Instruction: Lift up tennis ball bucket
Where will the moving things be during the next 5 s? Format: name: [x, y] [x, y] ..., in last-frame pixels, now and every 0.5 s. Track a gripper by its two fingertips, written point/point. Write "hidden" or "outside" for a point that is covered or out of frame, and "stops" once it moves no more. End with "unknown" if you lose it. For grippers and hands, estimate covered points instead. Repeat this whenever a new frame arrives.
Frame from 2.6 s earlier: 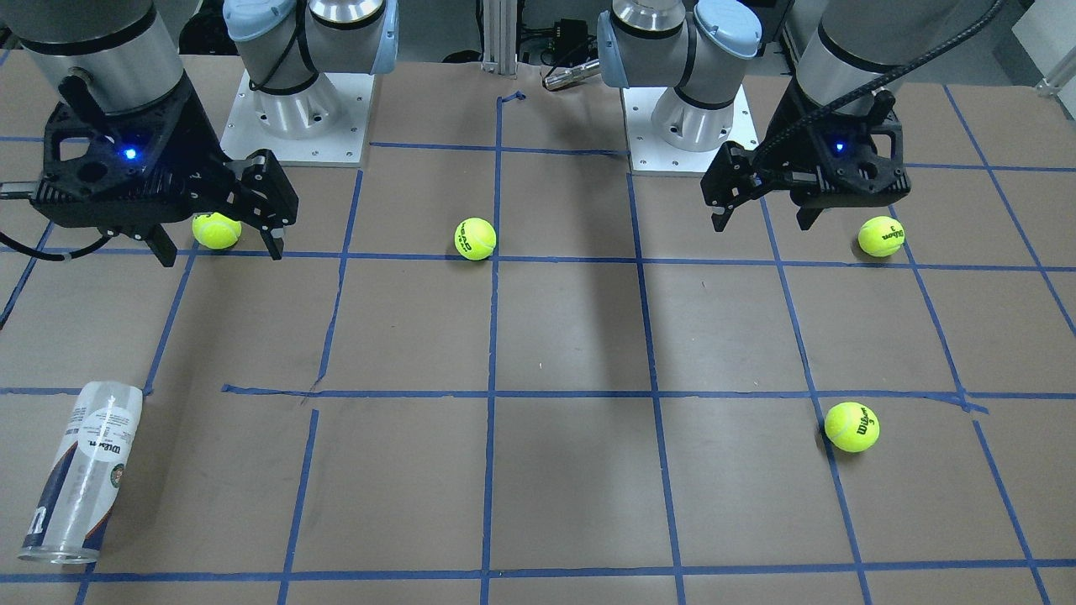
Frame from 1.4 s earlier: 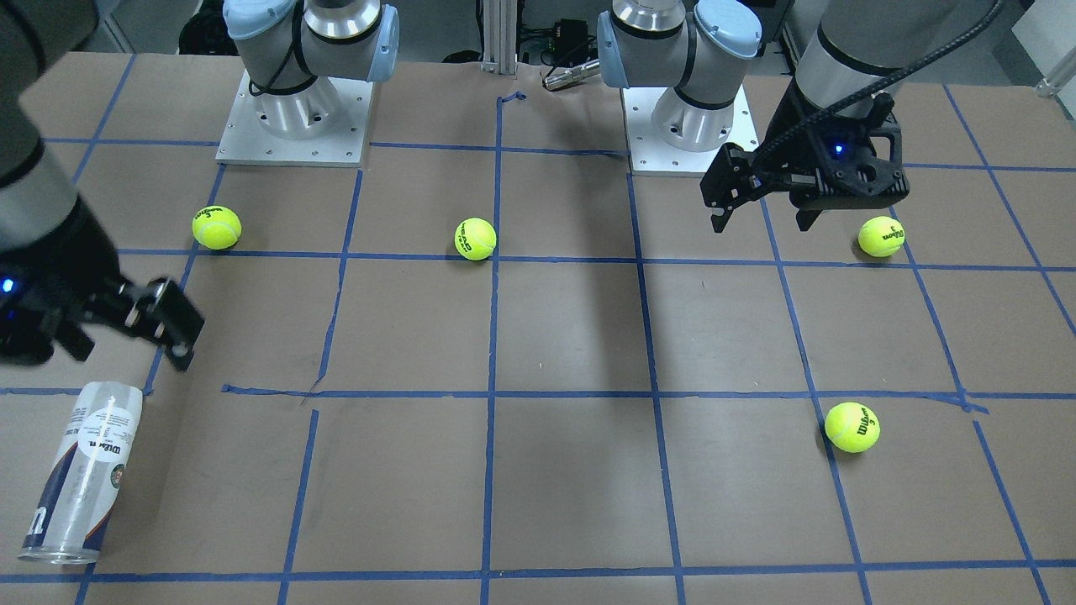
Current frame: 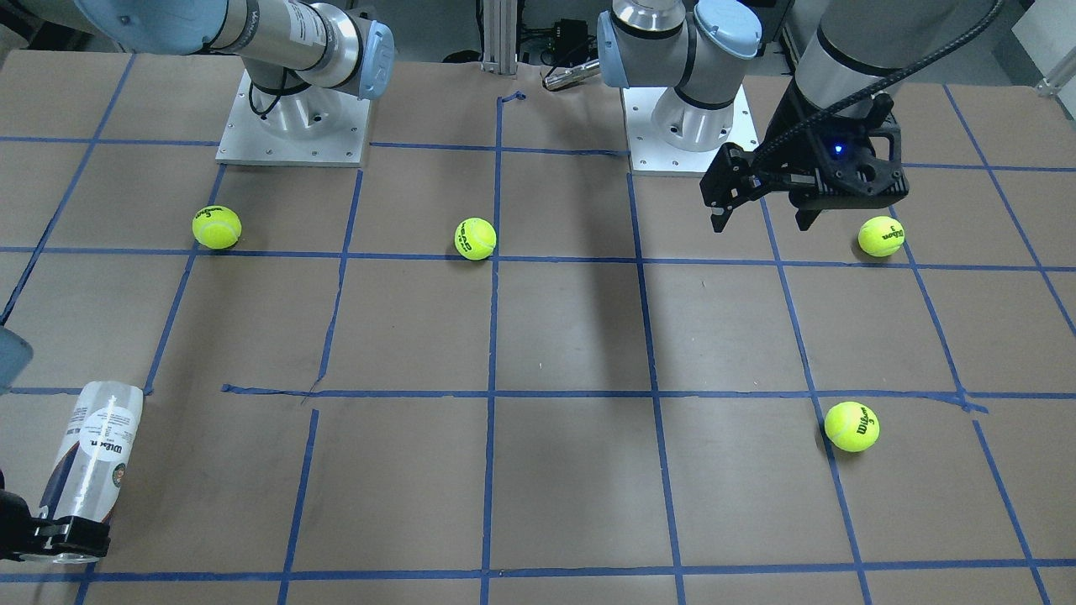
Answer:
clear tennis ball can with white label: [84, 472] [89, 472] [95, 471] hidden hidden [435, 395] [450, 397] [467, 400] stops
robot's left gripper: [796, 225]/[718, 227] [796, 225]/[718, 227] [796, 226]/[718, 227] [796, 226]/[719, 227] [800, 226]/[722, 228] [827, 227]/[748, 228] [828, 227]/[749, 228] [827, 227]/[749, 228] [831, 227]/[752, 228] [839, 246]/[763, 249] [767, 319]/[701, 313]
robot's right gripper: [101, 550]/[28, 554] [113, 541]/[47, 545] [107, 542]/[44, 550] [302, 493]/[241, 523] [481, 417]/[451, 464] [513, 379]/[510, 427] [522, 368]/[522, 415] [550, 354]/[545, 414] [512, 357]/[496, 422] [382, 324]/[325, 389] [318, 274]/[227, 316]

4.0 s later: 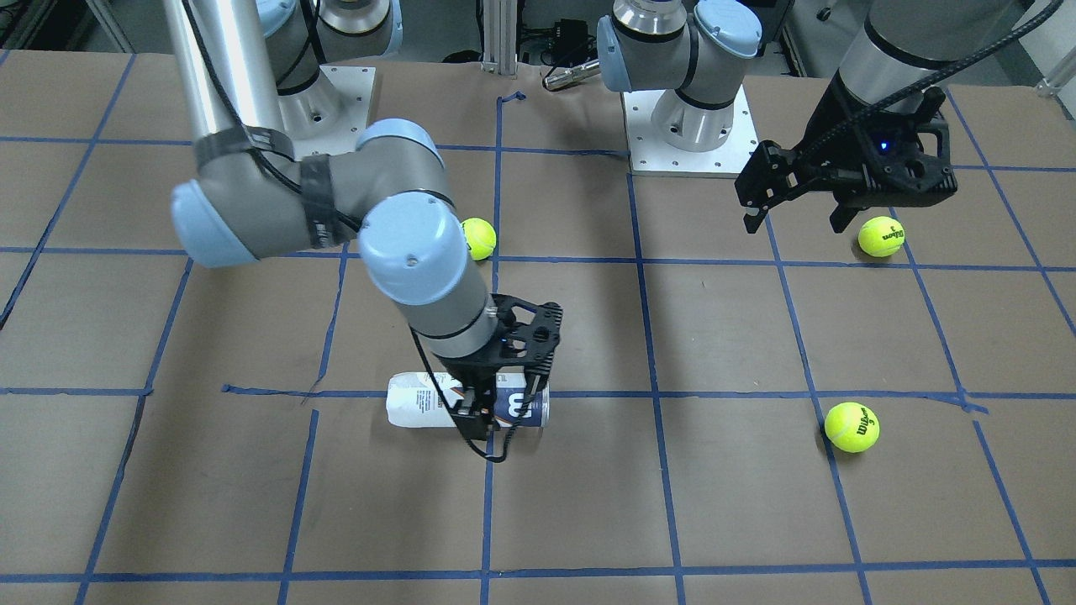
clear tennis ball can with white label: [467, 400] [467, 400] [467, 400] [467, 400] [467, 400] [467, 400] [467, 400] [478, 411] [517, 432] [623, 477] [678, 499]
robot's left gripper: [830, 227]/[752, 228] [839, 245]/[763, 248] [769, 317]/[703, 312] [662, 363]/[605, 355] [603, 375]/[549, 367] [564, 387]/[512, 377] [550, 399]/[500, 389] [522, 400]/[496, 398] [523, 444]/[520, 444] [630, 491]/[626, 492] [661, 498]/[657, 498]
robot's right gripper: [514, 358]/[499, 422] [384, 325]/[327, 391] [319, 275]/[228, 317] [270, 241]/[169, 266] [241, 220]/[135, 237] [248, 211]/[146, 220] [259, 193]/[161, 193] [263, 187]/[167, 184] stops

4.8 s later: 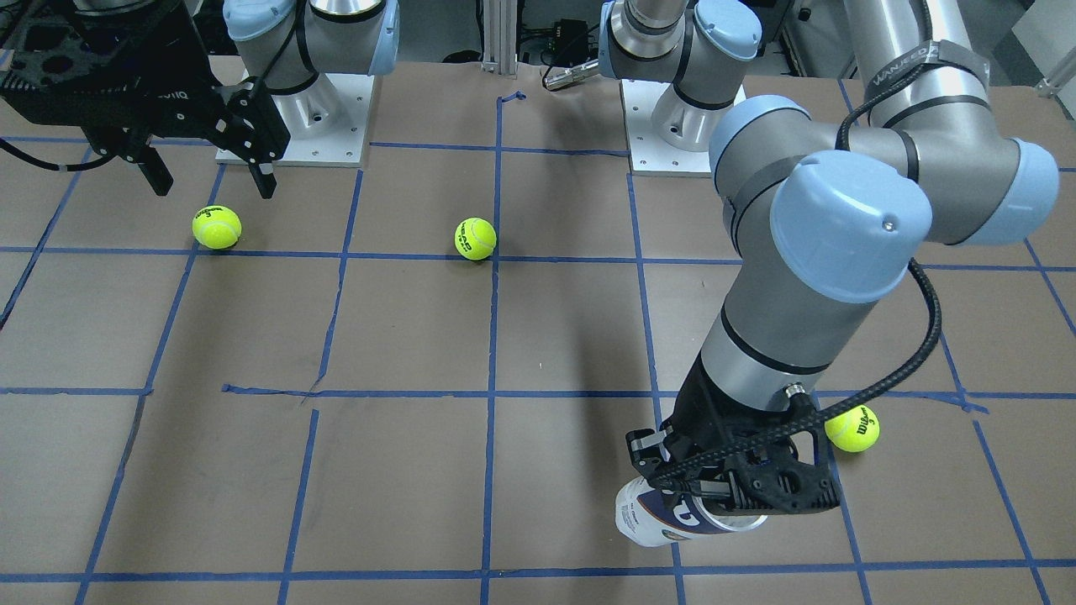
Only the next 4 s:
clear tennis ball can with white label: [689, 506] [660, 488] [631, 469] [609, 455] stops
robot's left gripper: [672, 502]/[668, 502] [630, 484]/[626, 483] [601, 467]/[597, 467] [590, 461]/[587, 460] [593, 456]/[570, 453] [634, 412]/[553, 401] [729, 328]/[634, 324] [813, 255]/[723, 262] [801, 228]/[716, 234]

